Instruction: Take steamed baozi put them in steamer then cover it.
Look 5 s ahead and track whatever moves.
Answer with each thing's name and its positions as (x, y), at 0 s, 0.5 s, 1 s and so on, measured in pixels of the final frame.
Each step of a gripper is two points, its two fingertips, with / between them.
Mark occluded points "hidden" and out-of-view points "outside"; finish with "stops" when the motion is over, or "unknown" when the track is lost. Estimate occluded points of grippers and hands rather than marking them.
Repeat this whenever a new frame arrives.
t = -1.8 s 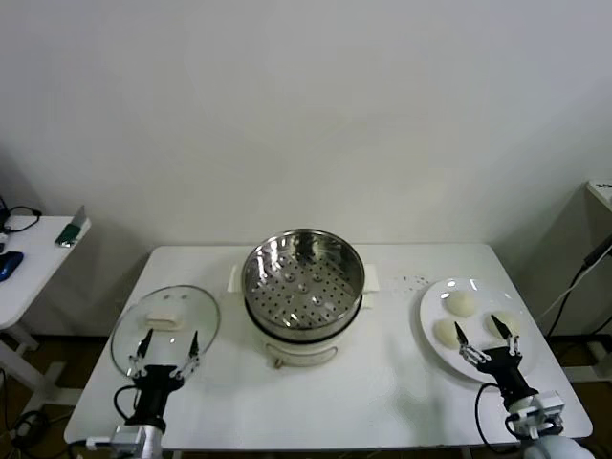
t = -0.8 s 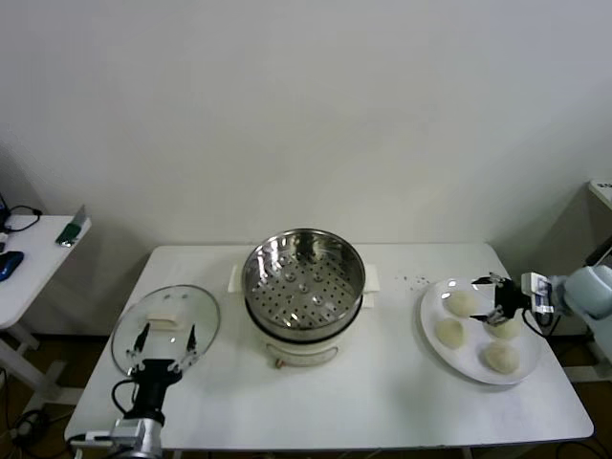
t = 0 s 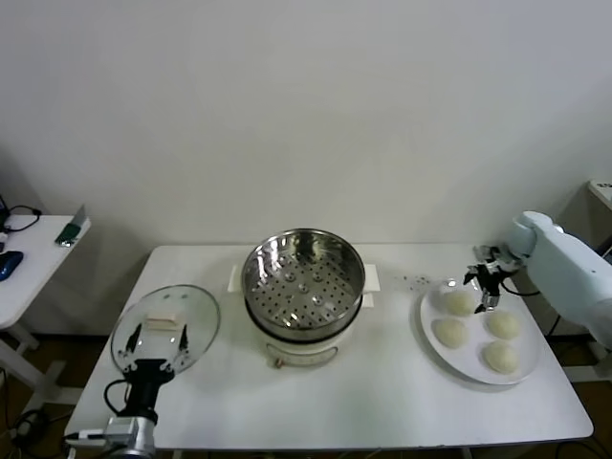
white baozi: (460, 303) (460, 303) (460, 303) (455, 282) (397, 237) (328, 235) (303, 258) stops
robot's left gripper: (138, 324)/(182, 324) (133, 324)/(178, 324) (131, 326)/(175, 326) (126, 329)/(171, 328) (133, 330)/(178, 330) (129, 336)/(174, 335) (131, 335)/(175, 334) (133, 336)/(177, 335) (135, 337)/(179, 337) (140, 331)/(184, 332) (137, 333)/(182, 334)
robot's right gripper: (465, 288)/(475, 316) (457, 294)/(468, 322) (460, 294)/(471, 318) (446, 267)/(461, 290) (369, 222)/(393, 238) (307, 241)/(337, 246) (291, 260)/(320, 260) (288, 259)/(321, 259) (304, 229)/(339, 237) (406, 239)/(424, 271) (453, 301)/(464, 334)

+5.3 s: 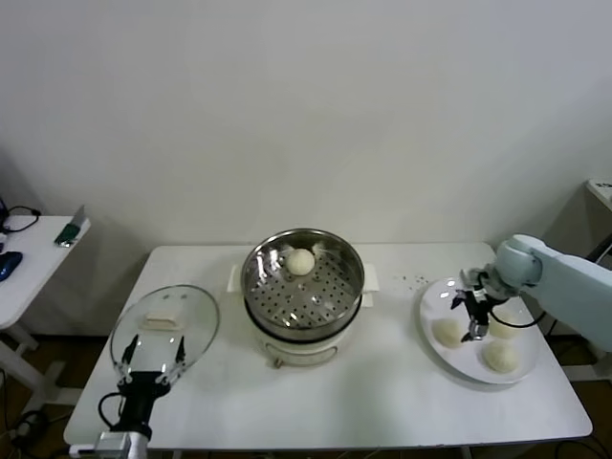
white baozi: (449, 333) (449, 333) (447, 330) (428, 268) (359, 225) (295, 252) (278, 282) (275, 292) stops
robot's left gripper: (136, 335)/(181, 335) (134, 336)/(178, 336) (134, 334)/(179, 334) (143, 330)/(187, 331) (152, 323)/(196, 326) (148, 321)/(192, 325) (147, 320)/(191, 325) (146, 322)/(190, 326) (147, 324)/(191, 328) (145, 327)/(190, 331) (144, 331)/(189, 334)
robot's right gripper: (454, 312)/(463, 345) (449, 319)/(457, 349) (451, 317)/(457, 341) (424, 243)/(429, 267) (348, 212)/(352, 236) (293, 248)/(297, 272) (278, 276)/(284, 301) (283, 269)/(291, 301) (355, 246)/(366, 278) (453, 290)/(469, 325) (492, 329)/(509, 365)

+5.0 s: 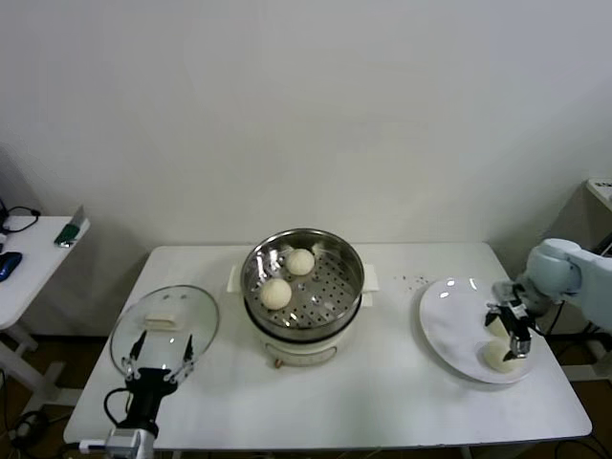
white baozi: (500, 357) (500, 357) (498, 354) (471, 315) (407, 268) (344, 273) (312, 306) stops
robot's left gripper: (144, 331)/(189, 334) (144, 333)/(188, 336) (142, 335)/(187, 338) (144, 337)/(188, 339) (149, 338)/(193, 340) (147, 335)/(191, 338) (141, 340)/(186, 342) (141, 341)/(186, 343) (140, 345)/(184, 347) stops
robot's right gripper: (492, 329)/(509, 365) (498, 341)/(516, 376) (495, 344)/(510, 373) (464, 307)/(484, 331) (389, 249)/(418, 263) (322, 272)/(353, 275) (299, 311)/(331, 307) (293, 308)/(330, 304) (317, 262)/(354, 270) (425, 249)/(446, 279) (487, 288)/(501, 319)

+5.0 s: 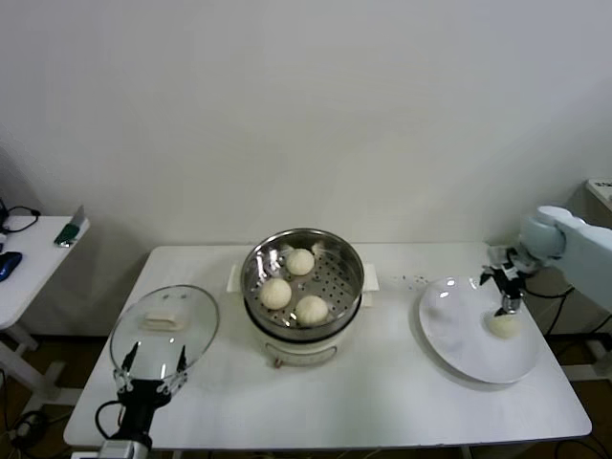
white baozi: (502, 324) (502, 324) (501, 323) (499, 316) (446, 258) (379, 221) (336, 244) (332, 272) (329, 280) stops
robot's left gripper: (136, 342)/(182, 345) (137, 345)/(182, 348) (137, 348)/(182, 350) (138, 348)/(183, 350) (149, 341)/(193, 344) (156, 340)/(200, 344) (159, 335)/(203, 341) (157, 335)/(200, 341) (157, 334)/(200, 339) (154, 331)/(198, 338) (152, 328)/(196, 335)
robot's right gripper: (487, 288)/(501, 319) (507, 308)/(519, 339) (501, 311)/(512, 341) (503, 309)/(511, 334) (456, 245)/(462, 268) (373, 204)/(376, 228) (335, 237)/(339, 261) (334, 267)/(340, 292) (332, 262)/(339, 292) (336, 242)/(342, 273) (352, 216)/(347, 249)

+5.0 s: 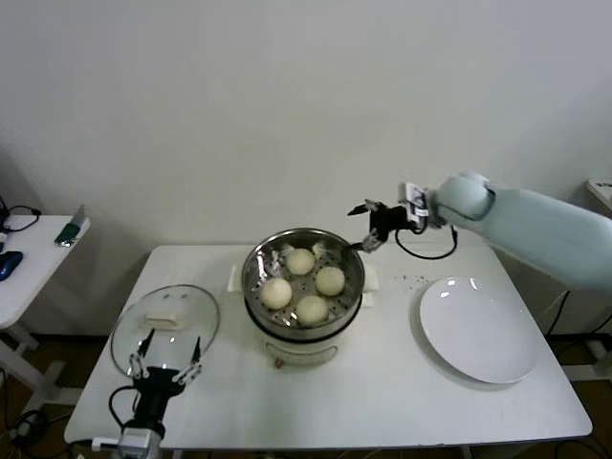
glass lid with white handle: (165, 331) (165, 331) (165, 331) (165, 331) (165, 331) (164, 331) (160, 330) (157, 330) (144, 322) (130, 296) (174, 273)
robot's left gripper: (152, 328)/(196, 335) (153, 325)/(196, 335) (157, 311)/(183, 334) (164, 303)/(170, 327) (158, 299)/(159, 322) (158, 289)/(160, 311) (162, 289)/(165, 306) (161, 297)/(161, 301) (147, 291)/(148, 293) (128, 261)/(129, 263) (162, 231)/(164, 233)
robot's right gripper: (352, 216)/(347, 249) (379, 203)/(357, 231) (437, 231)/(405, 243) (481, 292)/(447, 295) (506, 318)/(469, 318) (507, 330)/(470, 330) (501, 331)/(464, 333) (492, 322)/(455, 325) (480, 307)/(445, 313) (471, 298)/(437, 304) (462, 292)/(429, 298)

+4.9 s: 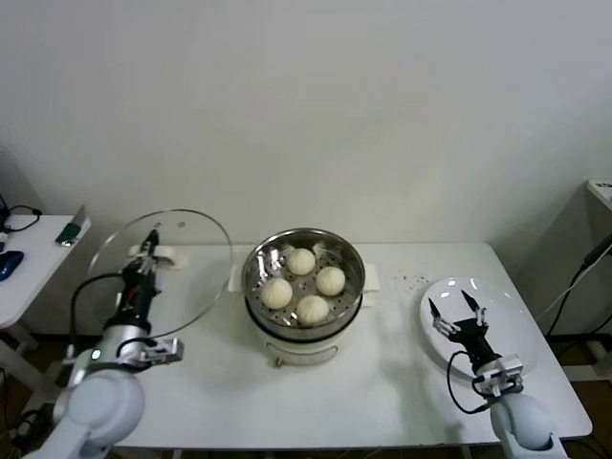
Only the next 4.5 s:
glass lid with white handle: (160, 273) (230, 271) (274, 265) (285, 270) (297, 274) (303, 277) stops
robot's left gripper: (149, 232)/(150, 235) (221, 230)/(222, 233) (268, 223)/(268, 225) (300, 231)/(300, 233) (304, 236)/(304, 239) (303, 238)/(303, 241) (301, 240)/(301, 246) (288, 234)/(292, 258) (252, 239)/(269, 267) (151, 273)/(190, 288)
robot's right gripper: (463, 293)/(430, 300) (465, 291)/(432, 297) (474, 292)/(440, 298) (480, 291)/(446, 297) (481, 291)/(446, 297) (480, 291)/(446, 297) (479, 290)/(445, 297) (481, 293)/(447, 299) (479, 291)/(444, 297) (469, 290)/(436, 297)

